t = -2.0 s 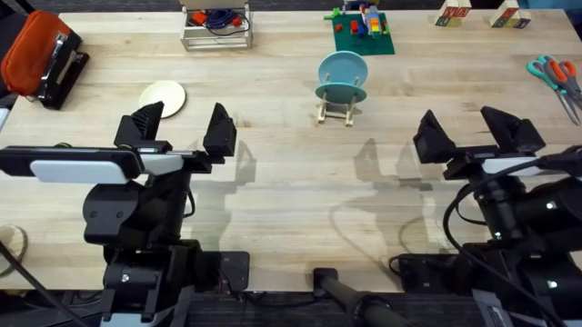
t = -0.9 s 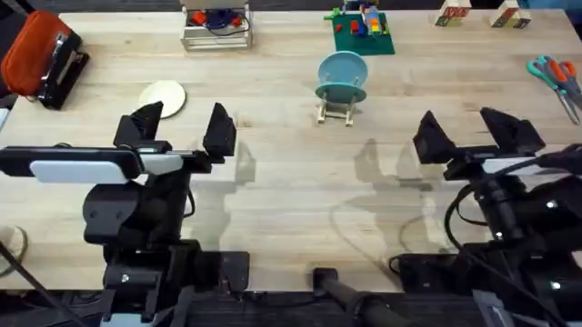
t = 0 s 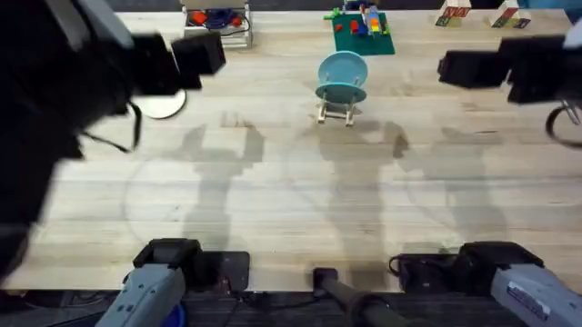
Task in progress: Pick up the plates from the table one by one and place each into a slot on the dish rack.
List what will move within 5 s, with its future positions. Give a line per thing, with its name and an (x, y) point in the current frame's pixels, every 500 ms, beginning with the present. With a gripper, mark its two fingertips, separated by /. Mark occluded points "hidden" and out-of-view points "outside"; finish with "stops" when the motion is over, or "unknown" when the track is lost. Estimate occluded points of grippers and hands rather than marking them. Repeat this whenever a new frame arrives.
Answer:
robot's left gripper: (144, 43)/(204, 39) (126, 23)/(193, 17) (129, 31)/(193, 25) (160, 28)/(161, 28) (161, 28)/(161, 28) (123, 35)/(123, 35) (98, 41)/(98, 41) (100, 53)/(100, 53) (103, 69)/(103, 69) (114, 76)/(114, 76) (129, 82)/(129, 82)
robot's right gripper: (446, 65)/(501, 62) (452, 48)/(508, 49) stops

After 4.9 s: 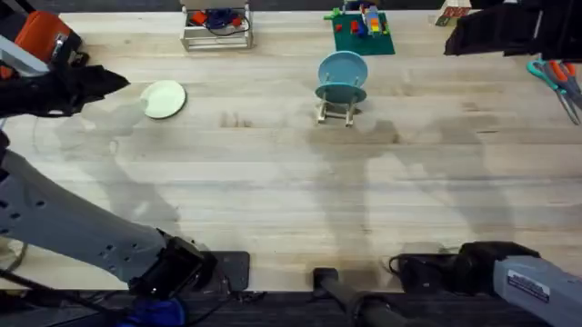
robot's left gripper: (122, 79)/(122, 79) (136, 82)/(136, 82) (122, 70)/(122, 70) (122, 70)/(122, 70) (128, 79)/(128, 79) (137, 89)/(137, 89) (137, 89)/(137, 89) (144, 96)/(144, 96) stops
robot's right gripper: (453, 48)/(508, 50) (453, 48)/(508, 50) (453, 48)/(508, 50) (447, 52)/(501, 53) (447, 52)/(501, 53) (447, 52)/(501, 53) (447, 52)/(501, 53) (447, 52)/(501, 53) (447, 51)/(500, 53) (408, 13)/(454, 22) (297, 15)/(341, 31)

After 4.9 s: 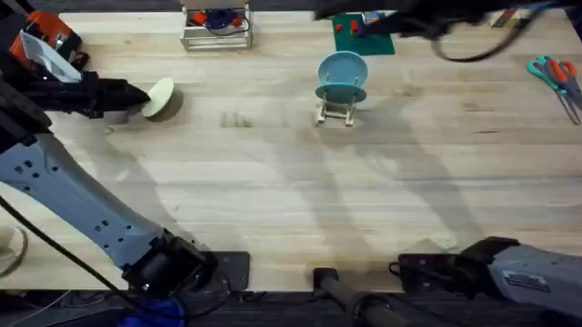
robot's right gripper: (320, 13)/(364, 28) (247, 24)/(293, 46) (226, 21)/(268, 59) (211, 40)/(254, 73) (168, 36)/(217, 64) (146, 69)/(192, 87) (145, 82)/(186, 97) (136, 81)/(177, 98) (136, 84)/(176, 101) (147, 91)/(171, 102) (161, 97)/(165, 99)

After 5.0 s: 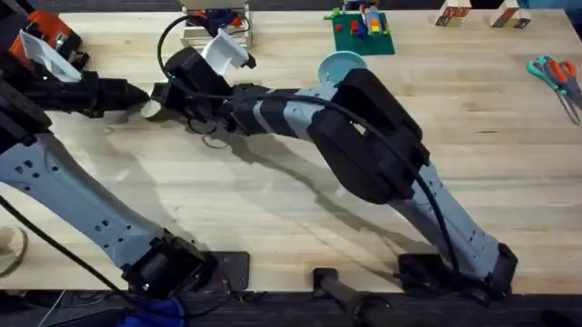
cream plate: (158, 97) (161, 97) (166, 92) (175, 85) (187, 54) (201, 3) hidden hidden hidden hidden hidden
robot's left gripper: (144, 94)/(144, 94) (142, 94)/(142, 94) (139, 94)/(139, 94) (96, 57)/(96, 57) (76, 8)/(76, 8) (75, 6)/(75, 6) (135, 56)/(135, 56) (165, 79)/(174, 80) (145, 73)/(195, 81) (127, 73)/(181, 77) (110, 81)/(168, 80)
robot's right gripper: (161, 97)/(165, 99) (167, 97)/(167, 97) (171, 90)/(171, 90) (173, 85)/(173, 85) (189, 47)/(189, 47) outside outside outside outside outside outside

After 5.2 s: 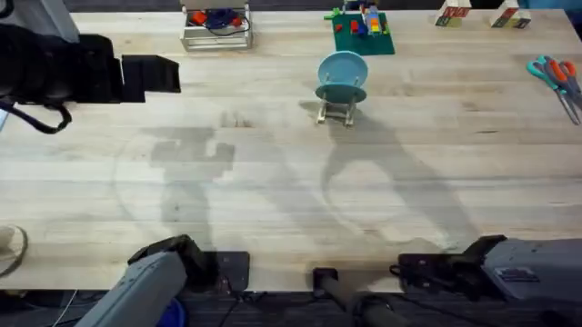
cream plate: hidden (397, 1) (408, 1) (420, 1) (426, 0) (384, 23) (377, 15) (369, 11) (359, 28) (350, 45) (344, 56)
robot's right gripper: outside outside outside outside outside (393, 12)/(393, 12) outside (376, 9)/(376, 9) (360, 22)/(360, 22) (353, 34)/(353, 34) (350, 45)/(351, 45)

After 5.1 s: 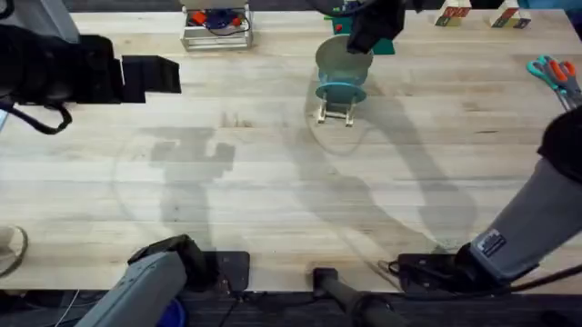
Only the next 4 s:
cream plate: (345, 57) (343, 66) (341, 74) stops
robot's right gripper: (350, 47)/(350, 47) (348, 56)/(348, 56) (345, 66)/(345, 66) (345, 68)/(345, 64) (345, 69)/(345, 64) (345, 64)/(345, 60) (351, 52)/(361, 3) (413, 1)/outside (467, 59)/(516, 19)

